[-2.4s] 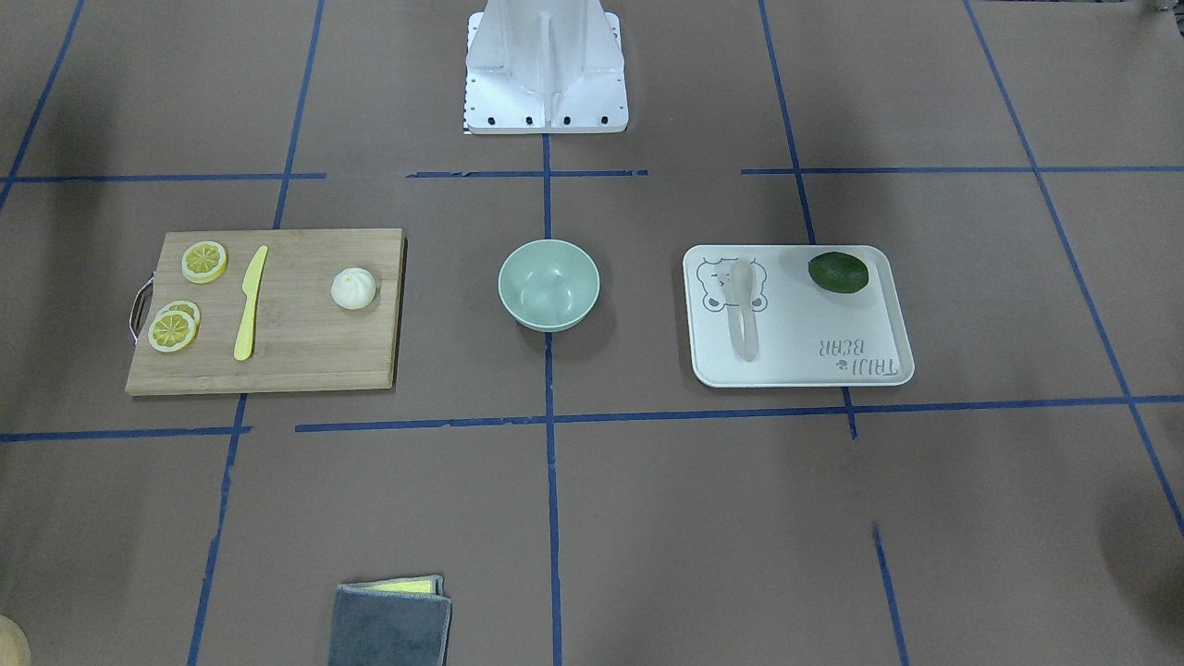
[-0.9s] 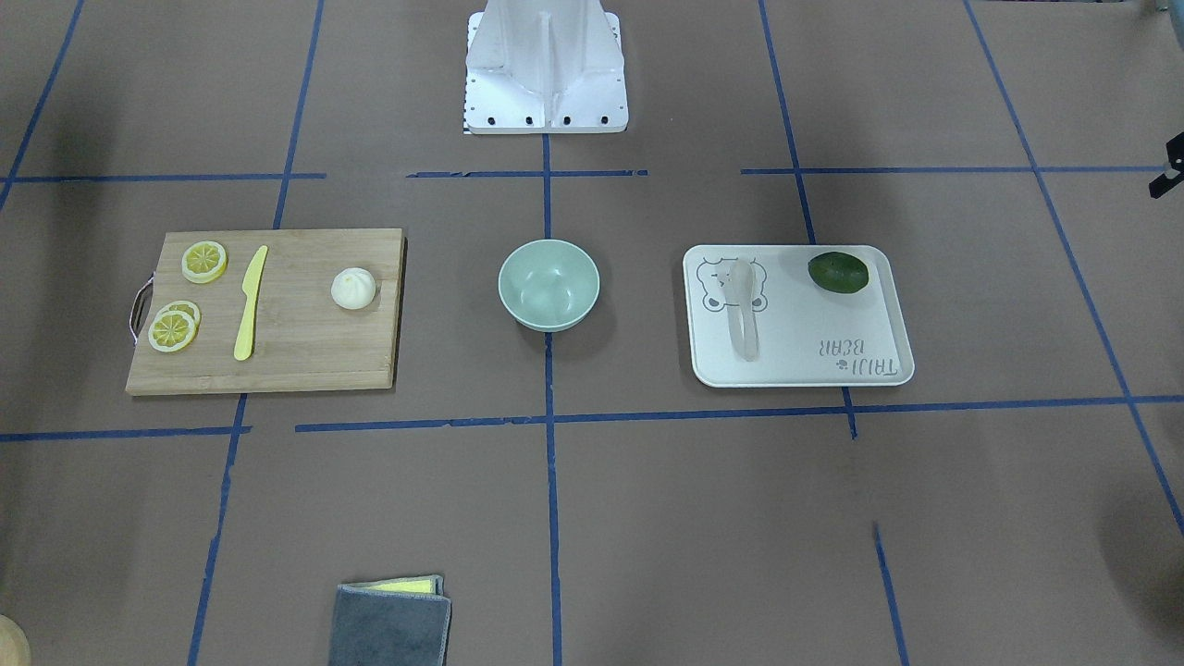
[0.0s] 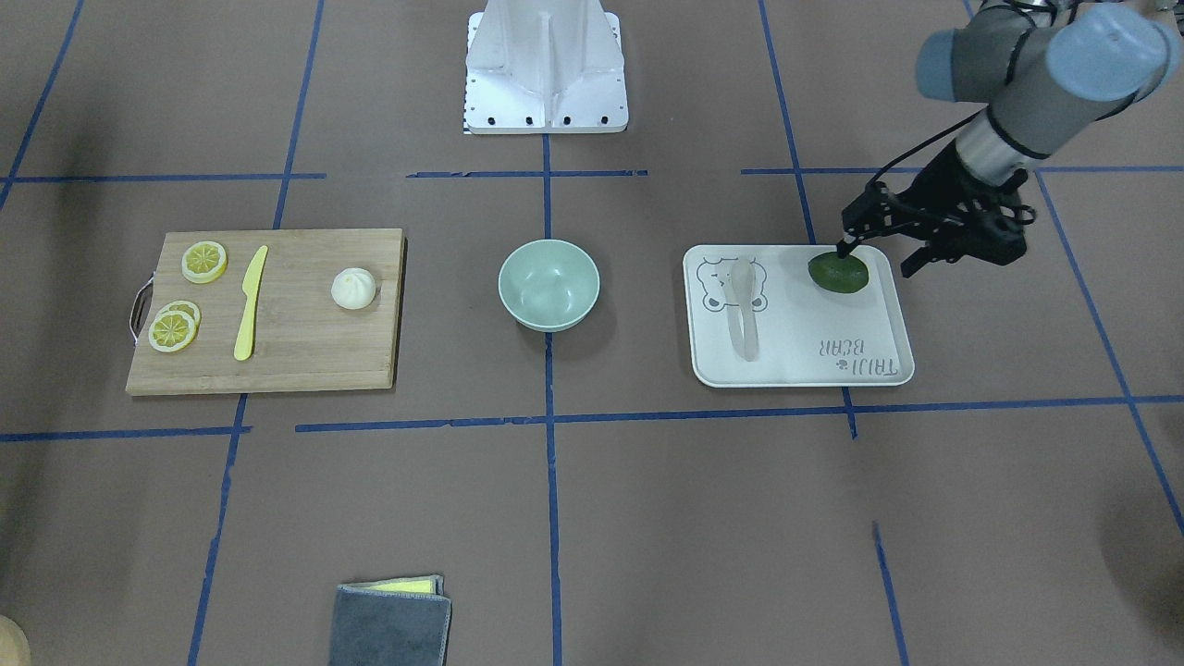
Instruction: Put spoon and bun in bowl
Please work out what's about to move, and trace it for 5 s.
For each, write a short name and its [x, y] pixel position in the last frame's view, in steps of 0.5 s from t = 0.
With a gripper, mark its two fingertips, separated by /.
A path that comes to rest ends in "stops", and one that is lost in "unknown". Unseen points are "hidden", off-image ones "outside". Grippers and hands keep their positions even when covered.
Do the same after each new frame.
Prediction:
white spoon: [744, 307] [744, 307] [744, 307] [744, 307] [744, 306] [701, 306] [625, 306] [549, 307] stops
robot's left gripper: [899, 273]/[840, 255] [794, 301]/[737, 295] [782, 308]/[728, 303] [777, 319]/[728, 314] [758, 321]/[737, 319] [739, 320]/[728, 319] [653, 313]/[642, 312] [549, 309]/[538, 307] [584, 308]/[553, 304] [687, 311]/[642, 304] [811, 313]/[766, 307]
robot's right gripper: outside outside outside outside outside outside outside outside [29, 213]/outside [204, 238]/[143, 254] [384, 244]/[322, 254]

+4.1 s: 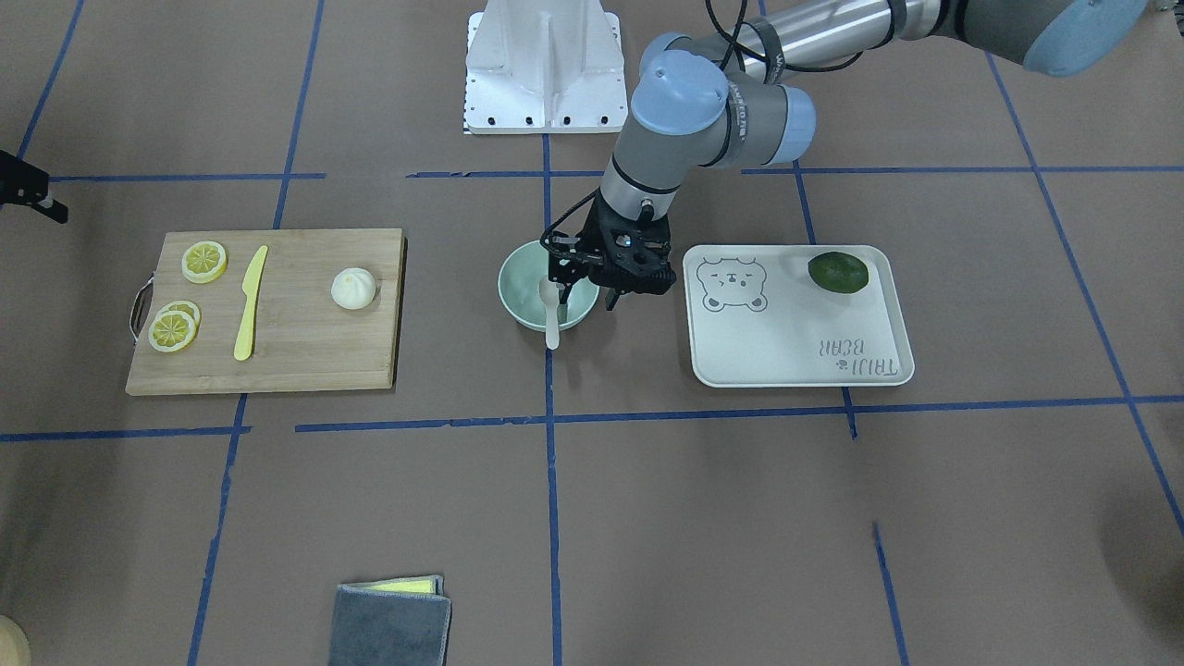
white bun: [353, 289] [353, 289] [353, 289] [353, 289] [353, 289] [353, 289] [353, 289] [353, 289] [352, 289] [358, 287] [396, 277]
robot's left gripper: [607, 306]/[567, 300] [727, 312]/[683, 305] [821, 313]/[774, 308] [825, 315]/[777, 310] stops
robot's right gripper: [65, 218]/outside [265, 244]/[204, 258] [401, 247]/[339, 254] [396, 262]/[332, 264] [390, 267]/[328, 268] [384, 275]/[329, 274] [376, 282]/[325, 281] [371, 285]/[326, 284] [367, 286]/[327, 285] [355, 286]/[342, 286] [397, 270]/[389, 270]

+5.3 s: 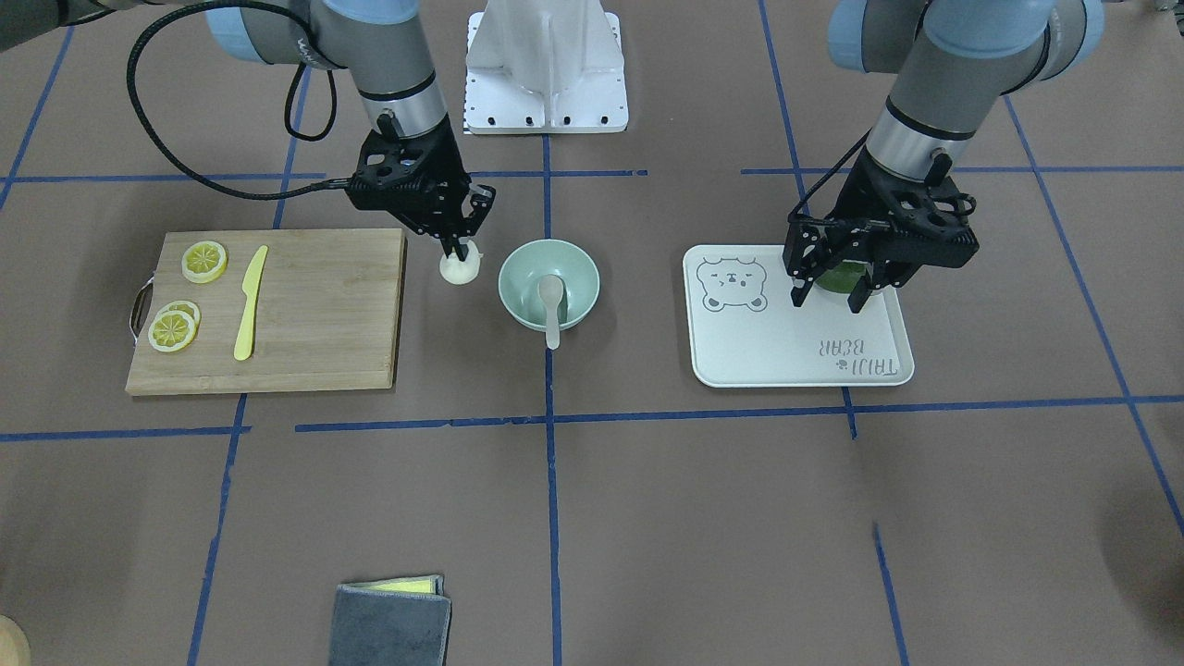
white bun: [459, 265] [544, 265] [549, 270] [544, 275] stops
robot's left gripper: [850, 308]/[798, 303] [882, 304]/[810, 293] [886, 303]/[809, 292] [894, 305]/[817, 295] [1007, 311]/[924, 299] outside/[1098, 276] outside outside outside outside outside
robot's right gripper: [462, 259]/[455, 259] [547, 259]/[542, 259] [553, 263]/[548, 262] [563, 267]/[520, 263] [464, 264]/[398, 258] [205, 270]/[126, 274] outside outside outside outside outside

